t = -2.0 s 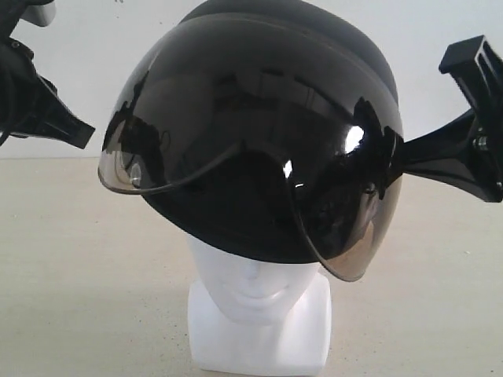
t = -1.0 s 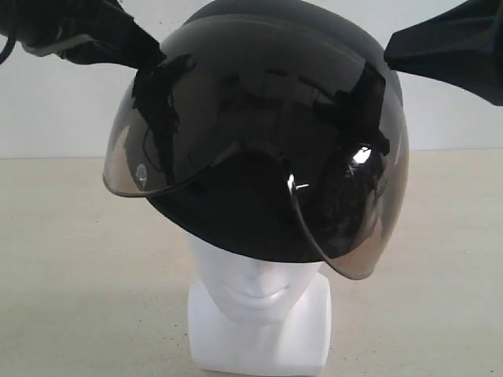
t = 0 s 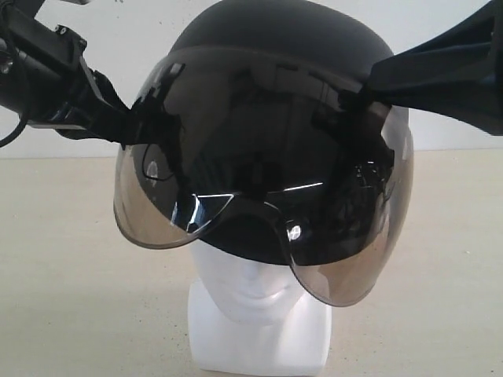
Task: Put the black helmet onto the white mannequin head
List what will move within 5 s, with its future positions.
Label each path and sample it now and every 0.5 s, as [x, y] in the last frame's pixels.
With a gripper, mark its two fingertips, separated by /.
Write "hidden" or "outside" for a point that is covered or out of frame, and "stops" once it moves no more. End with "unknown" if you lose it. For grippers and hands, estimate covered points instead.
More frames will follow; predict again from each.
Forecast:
black helmet with tinted visor: [269, 146] [269, 155] [260, 154] [256, 154] [256, 154] [258, 154] [263, 155] [263, 157] [259, 157] [261, 157] [265, 157]
left gripper: [136, 128]/[130, 136] [137, 141]/[130, 149] outside outside [171, 39]/[168, 45] [164, 53]/[161, 61] [139, 97]/[134, 106] [122, 86]/[117, 94] [131, 45]/[129, 51] [174, 37]/[171, 44] [169, 47]/[166, 54]
right gripper: [369, 79]/[369, 90] [369, 101]/[369, 113] [369, 110]/[369, 122] [369, 114]/[370, 127] [370, 112]/[371, 125] [371, 112]/[371, 124] [372, 111]/[372, 124] [370, 115]/[372, 128] [369, 121]/[370, 134] [370, 119]/[371, 132] [371, 115]/[372, 127]

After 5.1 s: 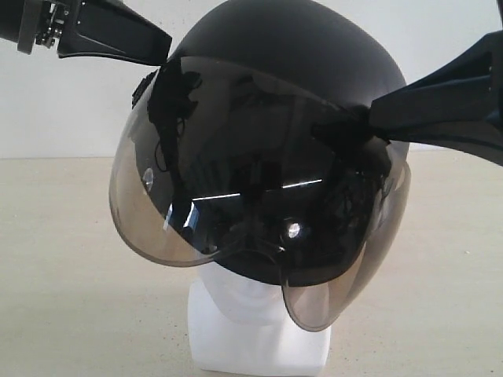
black helmet with tinted visor: [266, 157] [269, 157] [271, 155] [271, 150] [267, 144] [263, 139] [263, 137] [267, 138] [273, 141] [268, 145] [260, 149]
left gripper: [168, 49]/[165, 56] [164, 59]/[160, 66] [162, 71]/[158, 77] [154, 95]/[149, 101] [139, 114]/[134, 121] [123, 133]/[119, 140] [108, 29]/[105, 34] [131, 37]/[127, 43] [154, 77]/[149, 85] [156, 68]/[152, 77] [160, 50]/[156, 60]
right gripper: [371, 114]/[372, 126] [417, 89]/[417, 100] [455, 122]/[456, 130] [408, 150]/[408, 158] [399, 113]/[399, 122] [390, 76]/[390, 86] [398, 52]/[398, 62] [384, 54]/[384, 64] [366, 60]/[366, 71] [364, 76]/[364, 88] [362, 97]/[363, 110]

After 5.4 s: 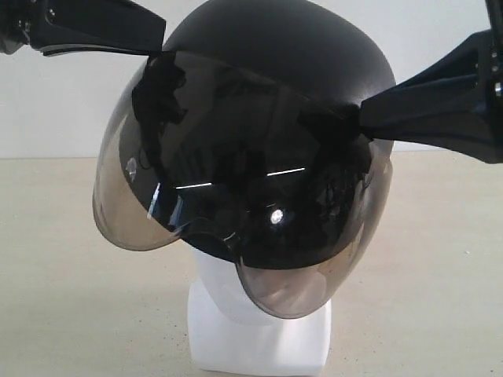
black helmet with tinted visor: [253, 152] [256, 152] [257, 152] [263, 151] [271, 150] [273, 152] [271, 162] [274, 165] [270, 161] [265, 163] [265, 163]
left gripper: [163, 35]/[160, 46] [159, 31]/[156, 38] outside outside [167, 64]/[163, 71] [166, 69]/[161, 76] [161, 86]/[157, 92] [158, 96]/[154, 103] [150, 163]/[147, 168] [145, 228]/[141, 232] [138, 200]/[135, 205]
right gripper: [361, 114]/[362, 126] [358, 62]/[359, 75] [358, 51]/[359, 64] [358, 62]/[359, 75] [358, 76]/[358, 88] [361, 86]/[362, 98] [362, 122]/[363, 134] [362, 137]/[363, 150] [365, 178]/[366, 190] [366, 137]/[368, 148] [375, 126]/[376, 137]

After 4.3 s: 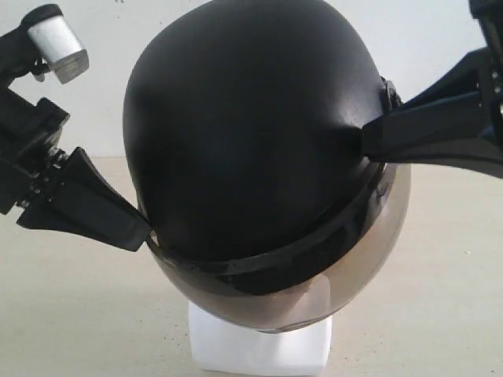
black helmet with tinted visor: [264, 163] [266, 163] [265, 163] [265, 163] [263, 163] [260, 163] [257, 163] [254, 162] [251, 161] [250, 161] [261, 163]
left gripper: [145, 237]/[141, 240] [145, 215]/[141, 220] [128, 177]/[124, 182] [111, 139]/[107, 144] [96, 108]/[93, 113] [94, 104]/[92, 109] [92, 100]/[90, 105] [92, 98]/[90, 102] [92, 96]/[90, 101] [98, 101]/[95, 105] [100, 103]/[97, 107]
right gripper: [362, 140]/[364, 151] [372, 132]/[373, 143] [379, 117]/[380, 127] [386, 101]/[387, 111] [390, 88]/[391, 98] [385, 87]/[385, 96] [379, 85]/[380, 94] [378, 90]/[378, 99] [377, 97]/[378, 106] [383, 104]/[384, 112] [392, 84]/[392, 93]

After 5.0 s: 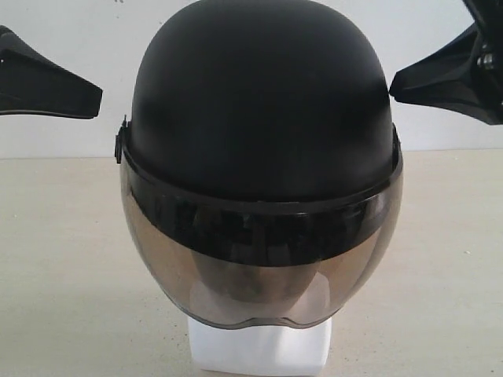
left gripper: [100, 103]/[97, 107] [101, 100]/[98, 104] [67, 149]/[64, 155] [63, 148]/[61, 153] outside outside outside outside outside outside outside
right gripper: [392, 84]/[392, 93] [405, 68]/[406, 78] outside outside outside outside outside outside outside outside outside

